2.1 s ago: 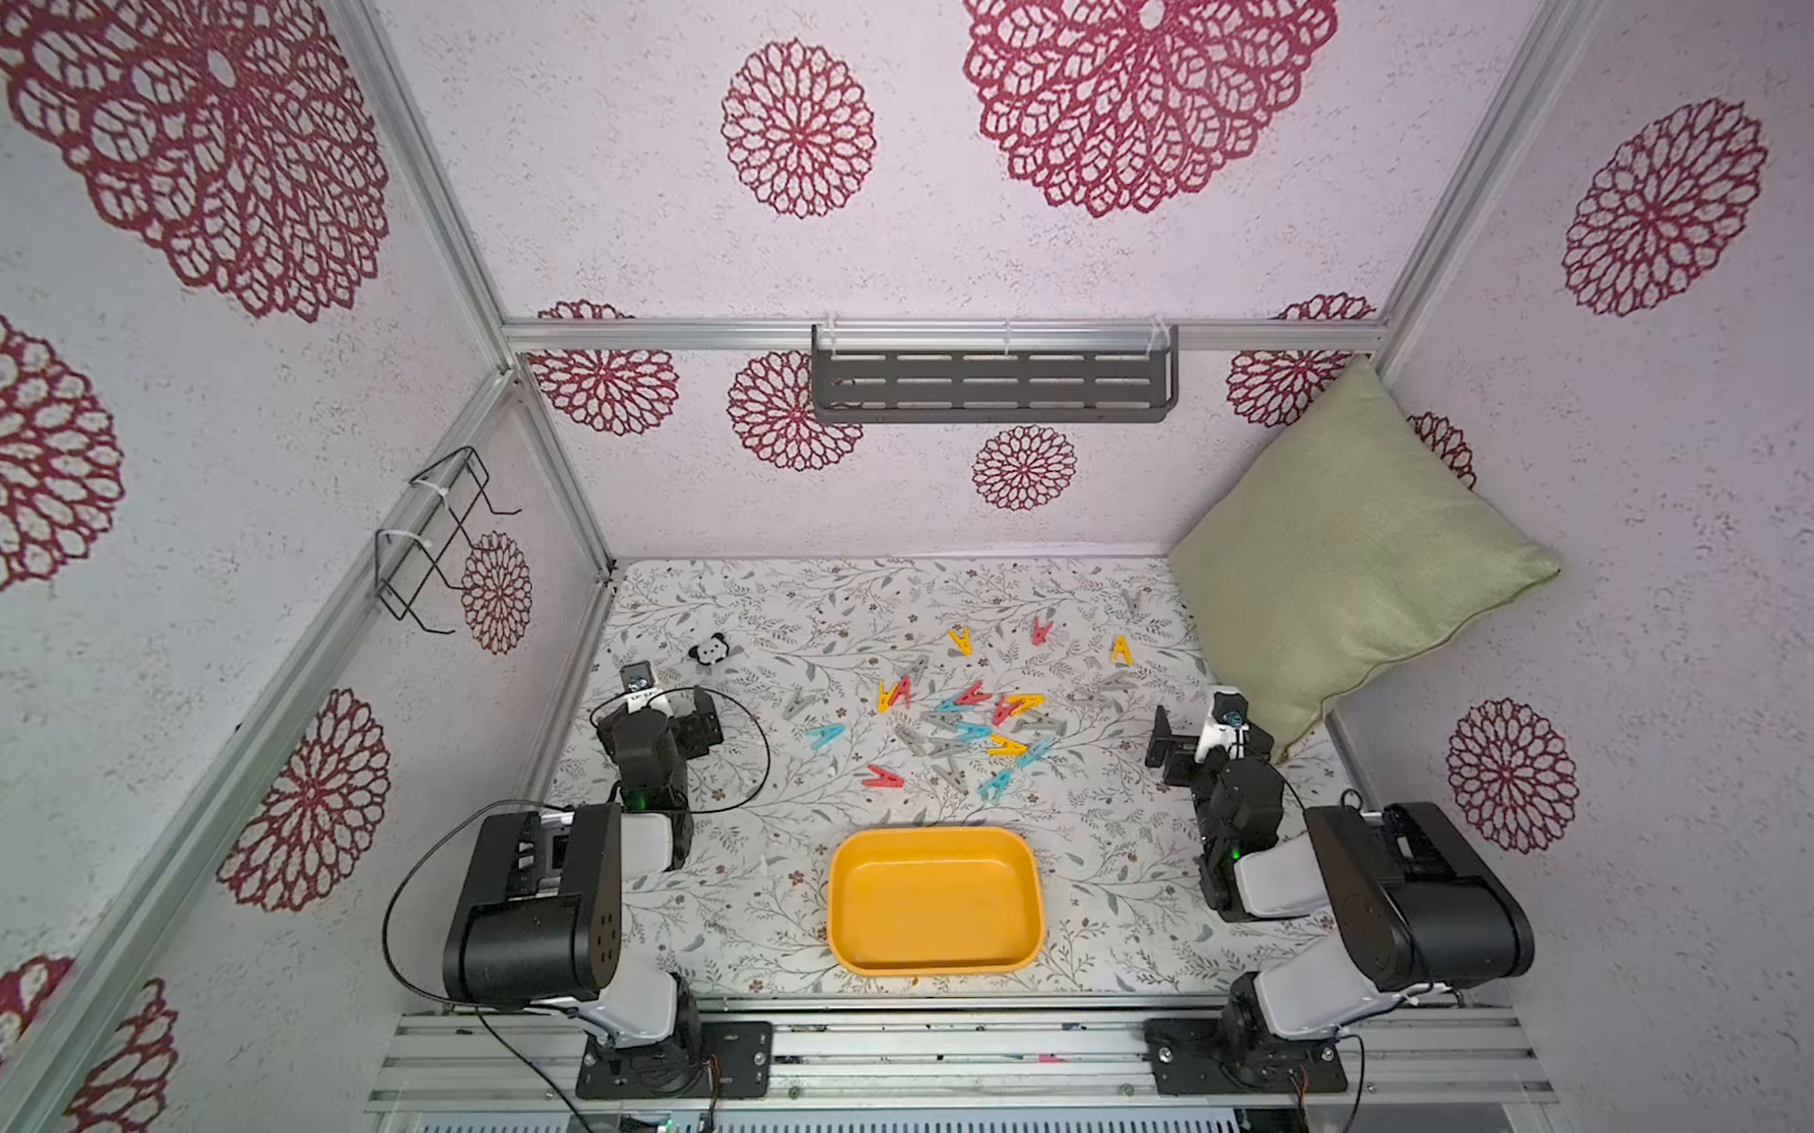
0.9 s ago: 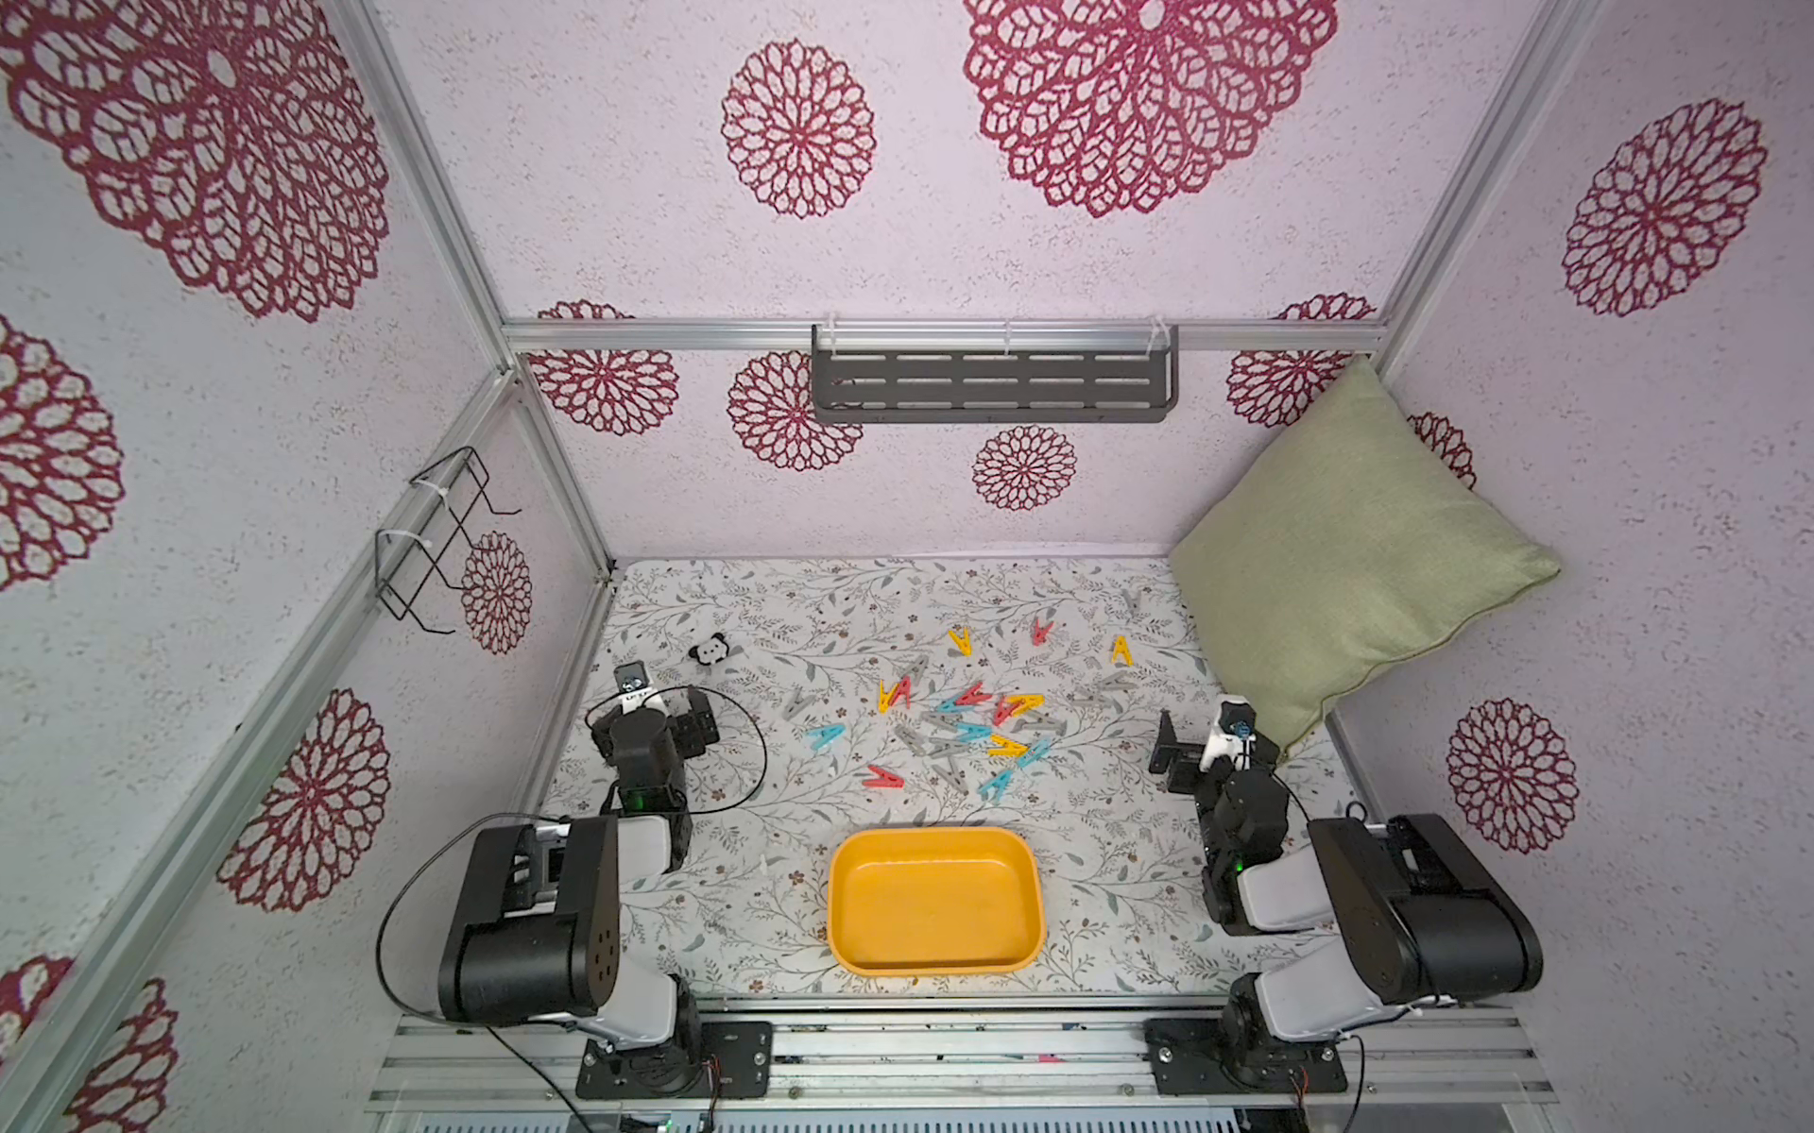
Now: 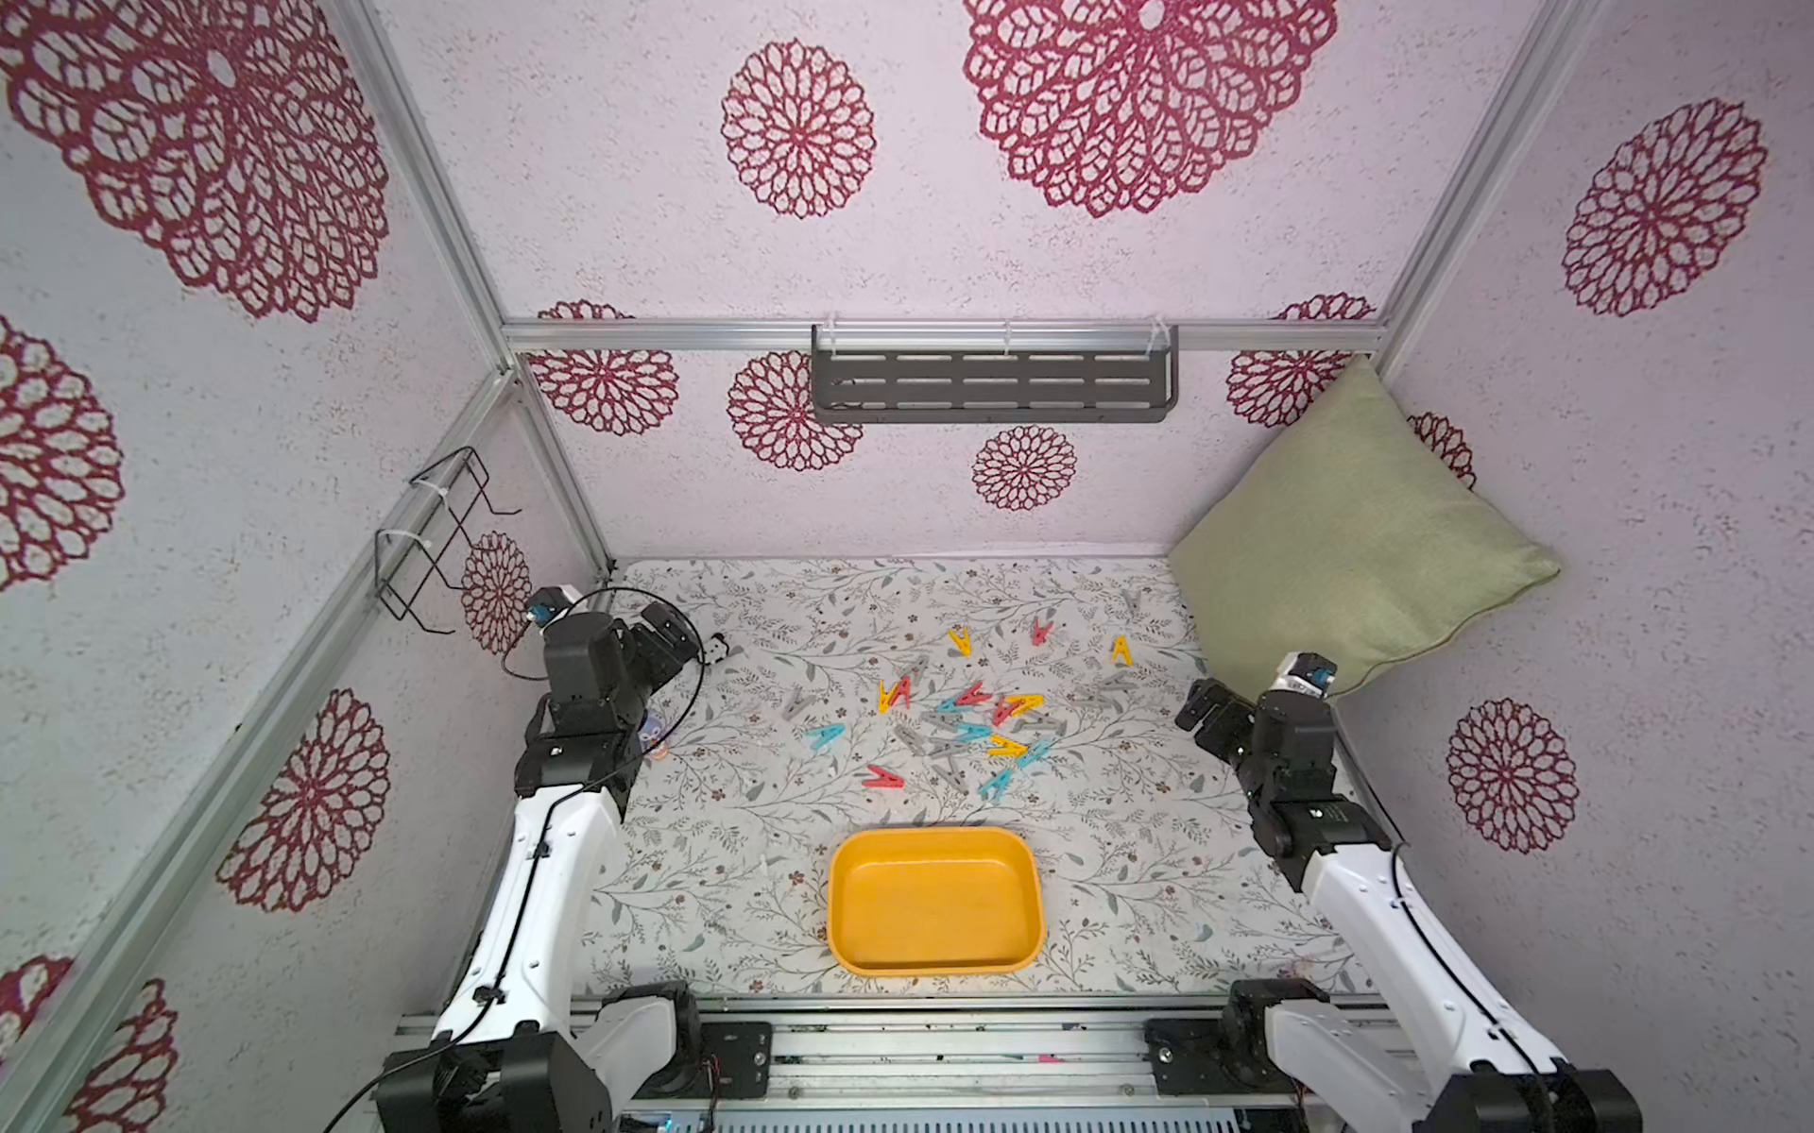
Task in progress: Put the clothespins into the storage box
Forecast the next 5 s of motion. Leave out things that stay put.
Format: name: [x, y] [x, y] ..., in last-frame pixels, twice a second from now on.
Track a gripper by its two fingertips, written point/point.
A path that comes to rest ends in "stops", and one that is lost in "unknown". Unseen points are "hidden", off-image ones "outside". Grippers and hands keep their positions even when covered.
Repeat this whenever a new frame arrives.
yellow clothespin: [1123, 651] [1123, 651] [1123, 651] [1123, 651] [1119, 651] [1093, 643] [1035, 690] [969, 816] [963, 870] [968, 891] [969, 895]
robot's left gripper: [616, 658]/[671, 610] [672, 620]/[698, 577] [770, 646]/[794, 610] [779, 642]/[802, 605] [782, 643]/[804, 607] [774, 652]/[798, 616] [752, 715]/[782, 675] [742, 781]/[773, 736] [746, 789]/[777, 744] [770, 753]/[804, 712] [820, 690]/[856, 656]
robot's right gripper: [1196, 685]/[1261, 724] [1144, 624]/[1178, 644] [1113, 629]/[1137, 640] [1113, 628]/[1137, 635] [1115, 639]/[1125, 642] [1095, 635]/[1104, 637] [988, 634]/[998, 634] [940, 804]/[948, 799] [939, 846]/[956, 834] [948, 739]/[975, 729] [1026, 647]/[1051, 649]

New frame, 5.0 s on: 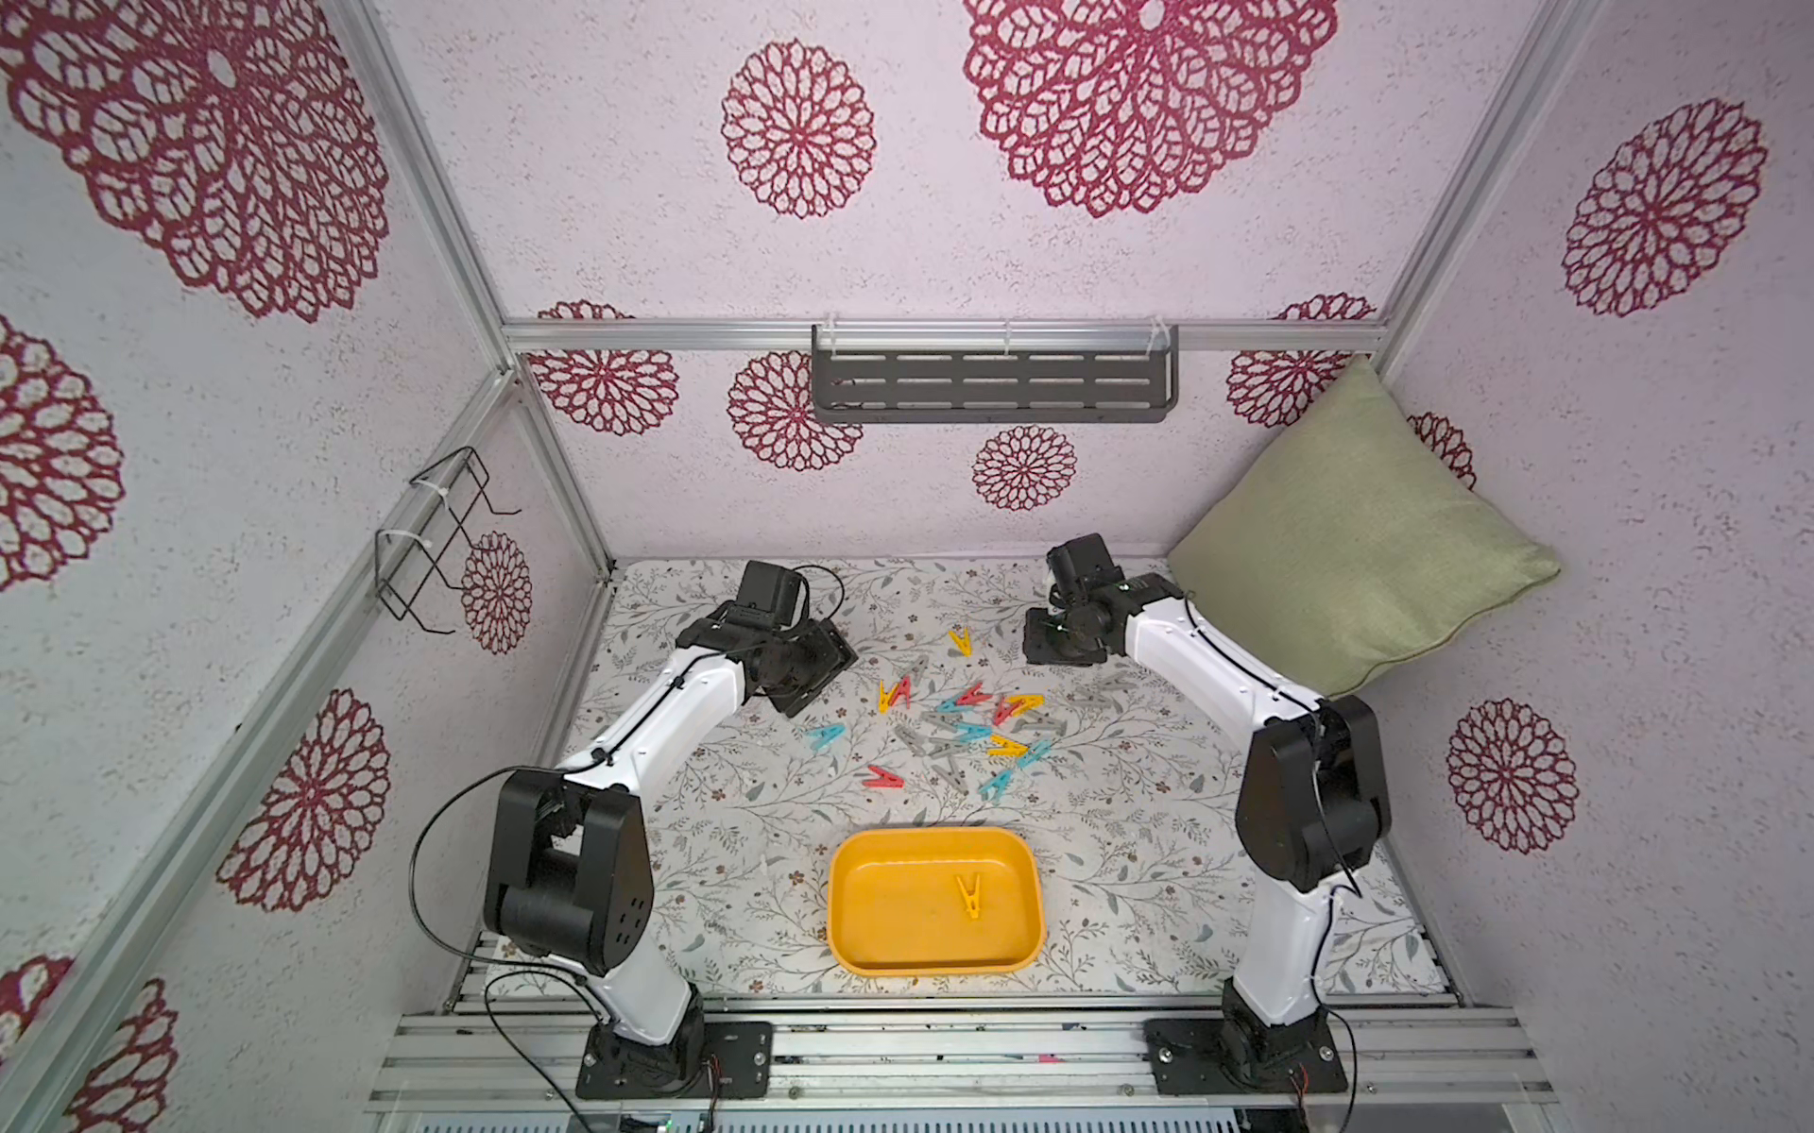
red clothespin: hidden [1040, 632] [1040, 632] [1041, 632] [1027, 640] [985, 685] [947, 780] [935, 869] [921, 889] stops
robot's left gripper: [820, 690]/[856, 656] [838, 656]/[875, 626] [821, 659]/[856, 627] [815, 666]/[850, 635] [806, 682]/[842, 651] [786, 720]/[824, 687] [769, 753]/[806, 716] [781, 762]/[816, 723] [764, 724]/[803, 691] [750, 709]/[785, 691] [756, 699]/[792, 689]
robot's right gripper: [1026, 647]/[1051, 649] [1050, 610]/[1070, 617] [1047, 616]/[1064, 623] [1048, 623]/[1058, 628] [1044, 629]/[1047, 631] [962, 643]/[964, 643] [942, 770]/[944, 769] [928, 852]/[933, 849] [913, 823]/[940, 801] [920, 715]/[945, 705] [922, 697]/[947, 693]

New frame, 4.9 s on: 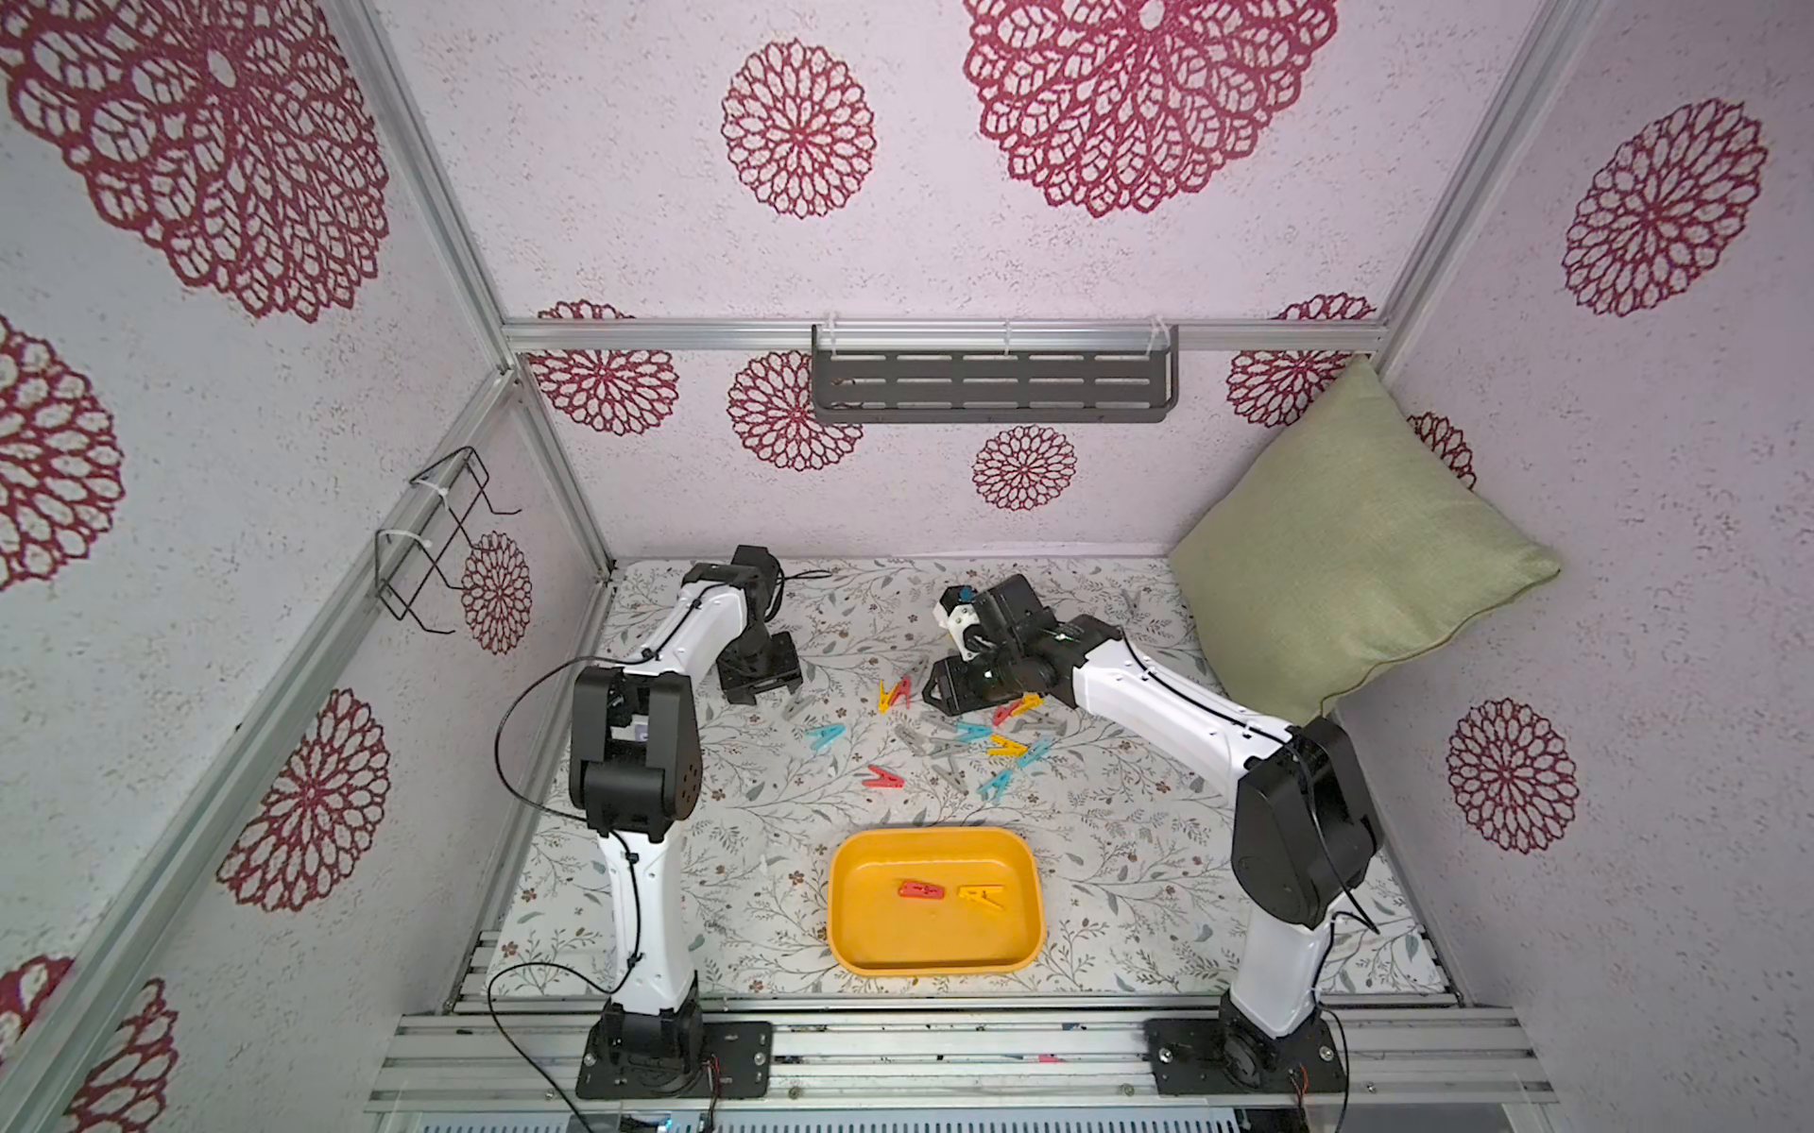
gray clothespin: [794, 711] [794, 711] [794, 711] [794, 711] [794, 711] [794, 713] [809, 727] [870, 849] [904, 946] stops
robot's left gripper: [754, 701]/[791, 690] [764, 696]/[799, 688] [775, 697]/[801, 692] [785, 699]/[806, 695] [784, 706]/[811, 702] [796, 709]/[800, 708] [818, 708]/[821, 708] [884, 829]/[897, 828] [880, 807]/[920, 803] [855, 763]/[892, 754] [847, 756]/[883, 747]
robot's right gripper: [924, 697]/[948, 692] [921, 694]/[944, 691] [924, 697]/[946, 693] [926, 705]/[949, 702] [938, 728]/[961, 725] [937, 728]/[964, 725] [944, 736]/[978, 732] [989, 756]/[1025, 755] [1037, 744]/[1076, 755] [1027, 742]/[1061, 755] [1030, 741]/[1047, 749]

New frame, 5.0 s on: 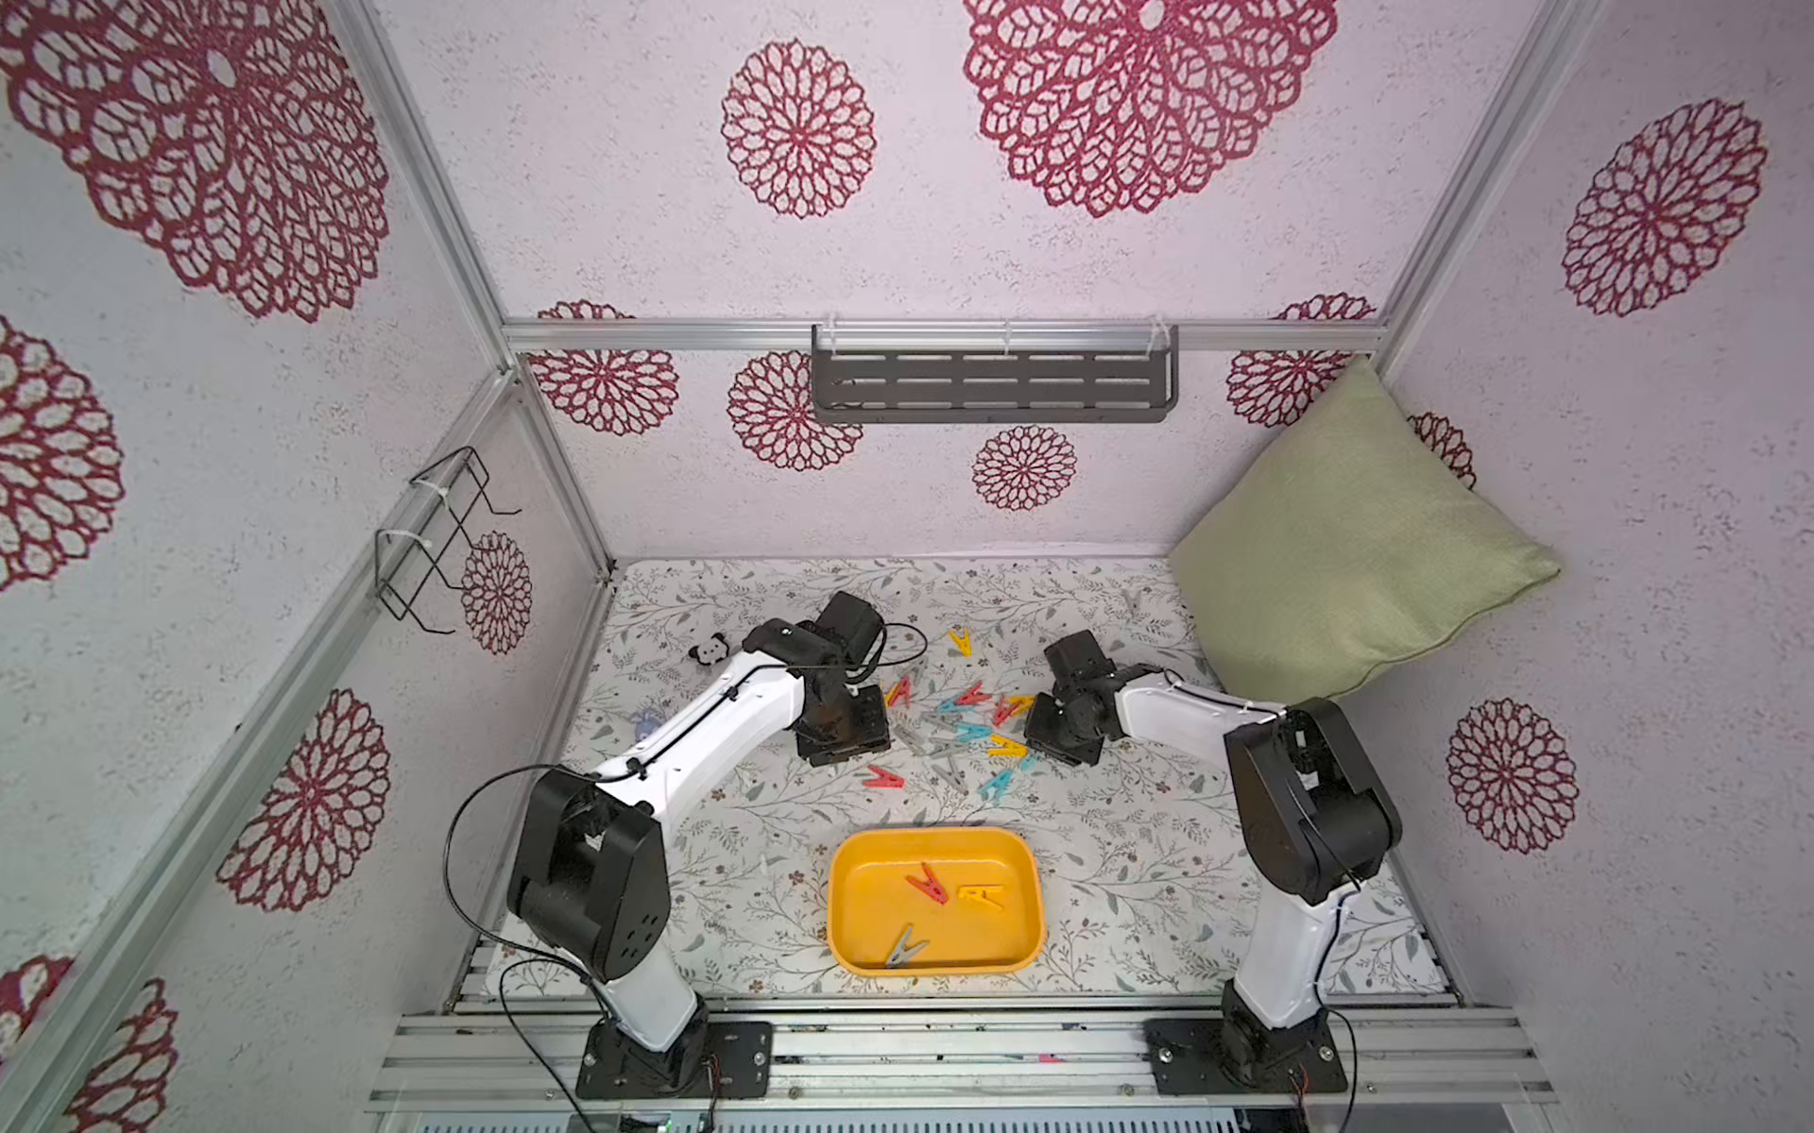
teal clothespin: [1029, 756] [1037, 758] [1012, 779] [964, 868] [964, 915] stops
teal clothespin: hidden hidden hidden [828, 736] [827, 737] [826, 739] [822, 739] [816, 736] hidden hidden [887, 904]
robot's left gripper: [847, 756]/[883, 747] [849, 752]/[885, 742] [833, 739]/[867, 723] [805, 748]/[837, 729] [790, 747]/[824, 732] [793, 751]/[827, 745] [806, 747]/[832, 745] [821, 747]/[825, 746] [839, 737]/[842, 737] [886, 842]/[890, 843] [877, 884]/[918, 888]
robot's right gripper: [1030, 741]/[1047, 749] [1042, 751]/[1050, 755] [999, 752]/[1007, 753] [944, 861]/[953, 856] [935, 852]/[965, 832] [957, 781]/[989, 768] [963, 761]/[995, 752] [963, 758]/[993, 750] [985, 739]/[1016, 736] [1046, 711]/[1079, 717] [1045, 751]/[1078, 759]

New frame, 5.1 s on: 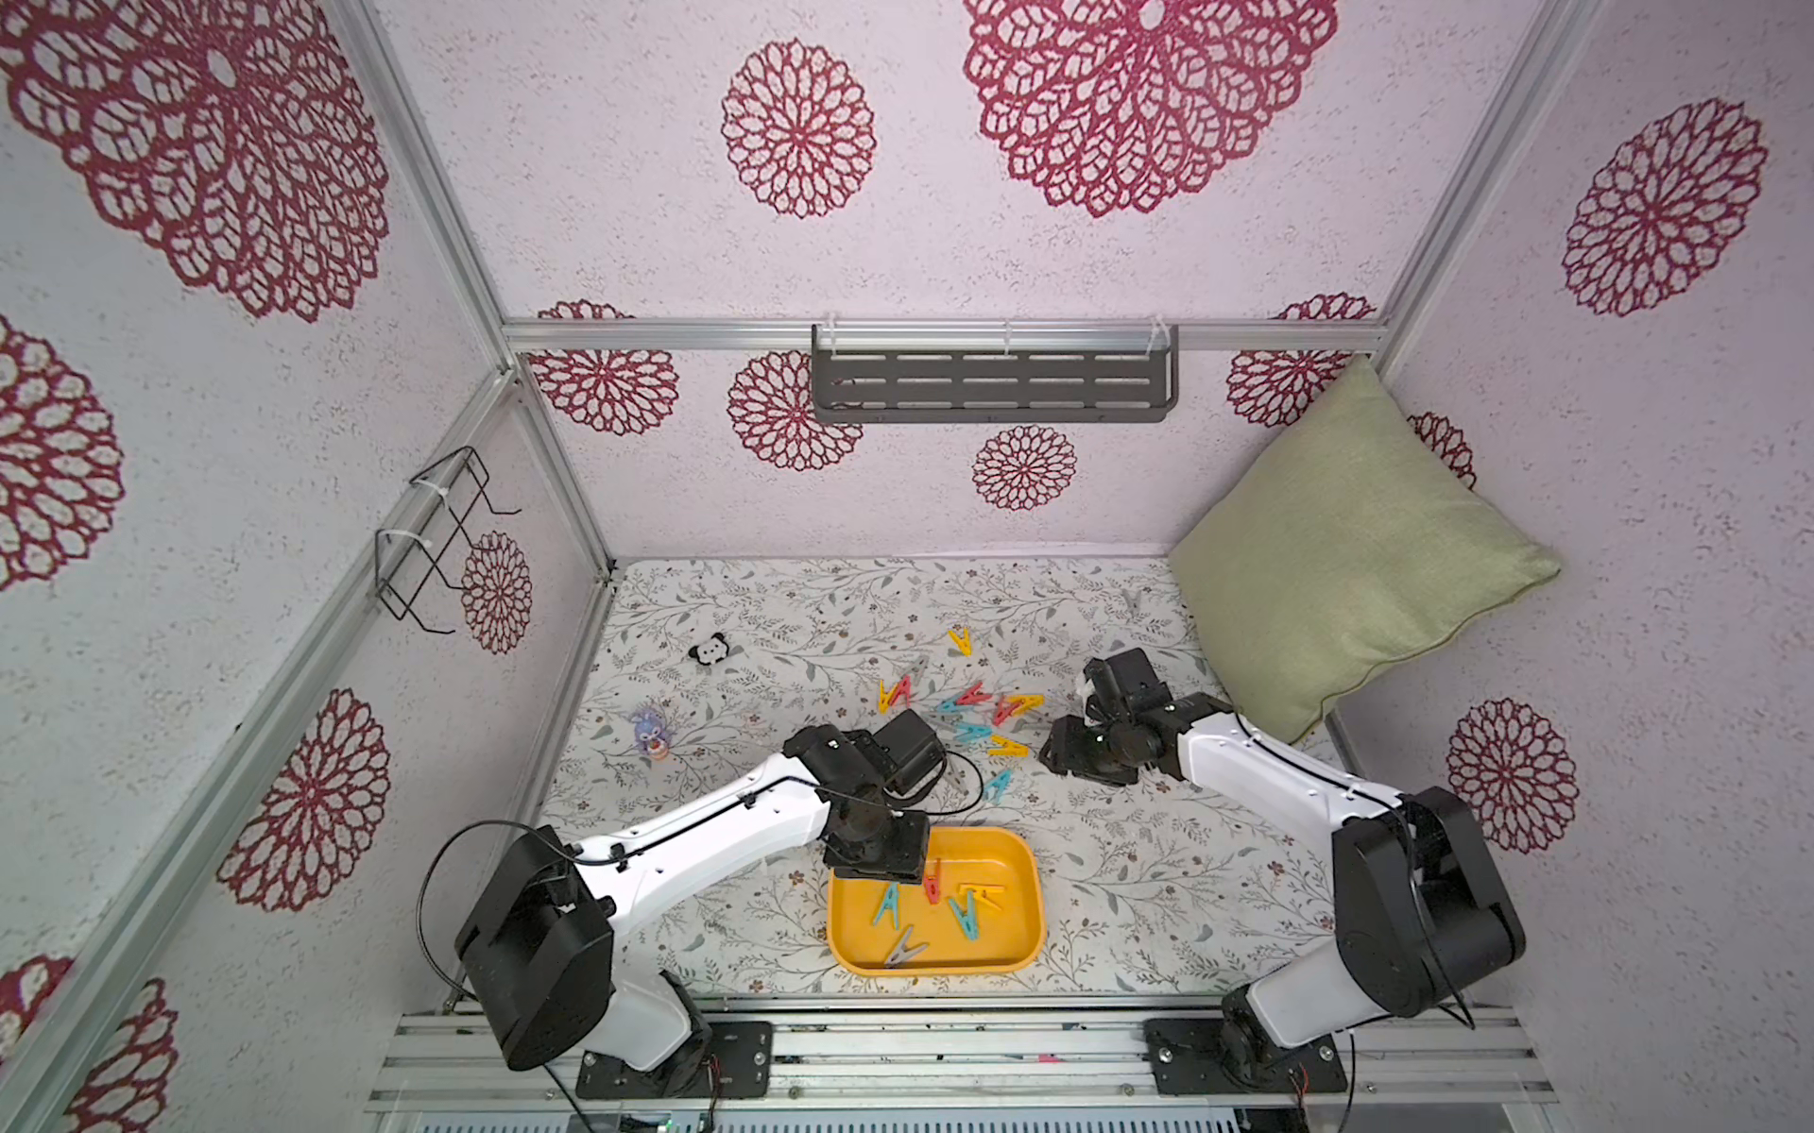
yellow clothespin: [1006, 748] [1006, 748] [1006, 749] [1007, 755] [1000, 775] [978, 807] [995, 938] stops
robot's left gripper: [881, 874]/[922, 878] [847, 802]/[888, 793] [834, 791]/[873, 776] [838, 791]/[876, 776] [848, 776]/[884, 759] [846, 771]/[882, 751] [832, 786]/[877, 758] [806, 775]/[868, 736] [789, 773]/[852, 736] stops
robot's right gripper: [1040, 758]/[1073, 766] [997, 757]/[1030, 756] [986, 744]/[1015, 738] [996, 743]/[1007, 741] [1010, 742]/[1014, 741] [975, 794]/[979, 792] [968, 879]/[994, 862] [978, 785]/[1009, 777] [991, 788]/[1029, 789] [975, 769]/[1010, 773] [974, 758]/[990, 760]

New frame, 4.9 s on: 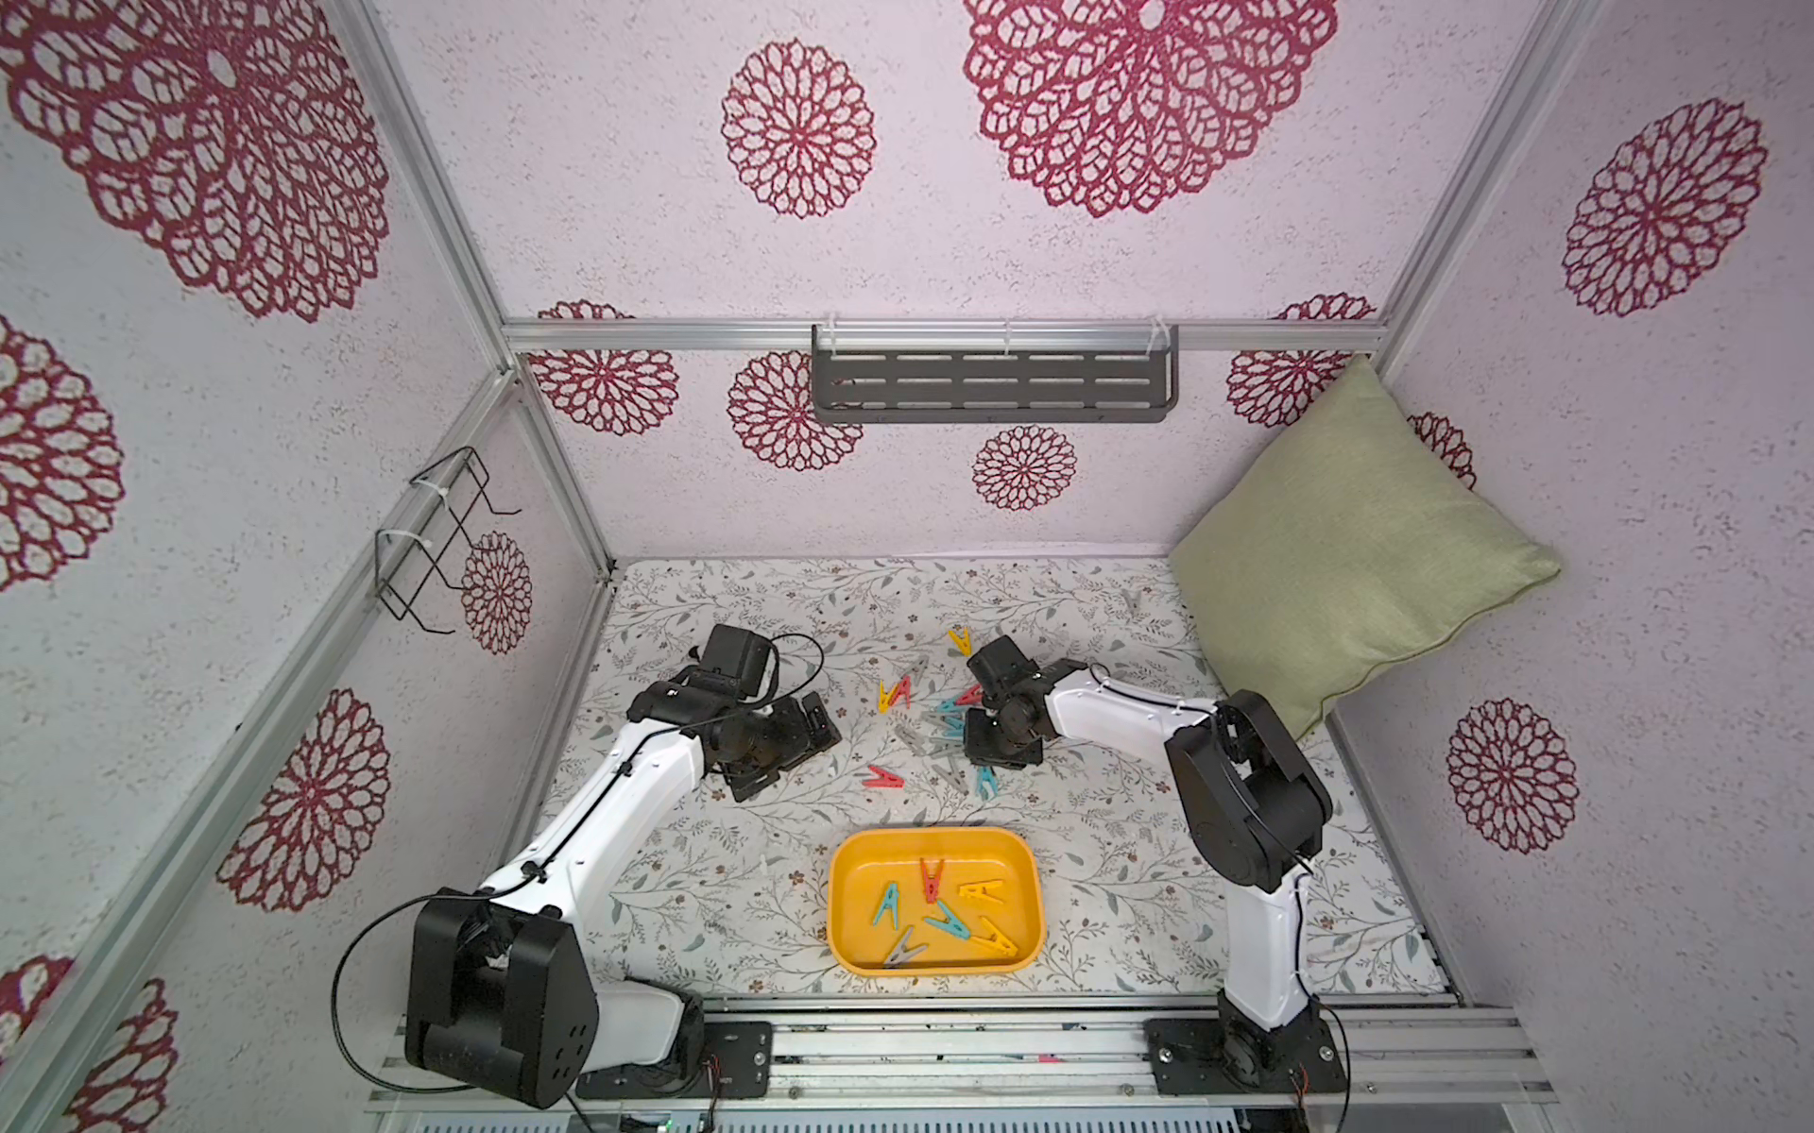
teal clothespin: [986, 776] [992, 782] [1003, 758] [982, 797] [955, 879] [947, 906] stops
gray clothespin: [952, 768] [952, 768] [952, 768] [952, 768] [952, 768] [952, 768] [952, 768] [953, 768] [955, 774] [945, 828] [978, 914]
robot's left gripper: [778, 775]/[839, 737] [782, 773]/[841, 734] [780, 755]/[835, 711] [782, 744]/[829, 692] [789, 759]/[828, 705] [767, 746]/[815, 697] [772, 755]/[824, 711] [792, 767]/[847, 728] [789, 774]/[848, 737] [791, 788]/[854, 754] [795, 806]/[854, 773]
robot's right gripper: [973, 757]/[990, 759] [985, 765]/[993, 765] [1002, 741]/[1008, 741] [957, 798]/[964, 794] [949, 847]/[981, 828] [964, 747]/[990, 742] [946, 760]/[965, 756] [948, 764]/[959, 761] [952, 759]/[955, 758] [934, 791]/[937, 790] [962, 900]/[973, 890]

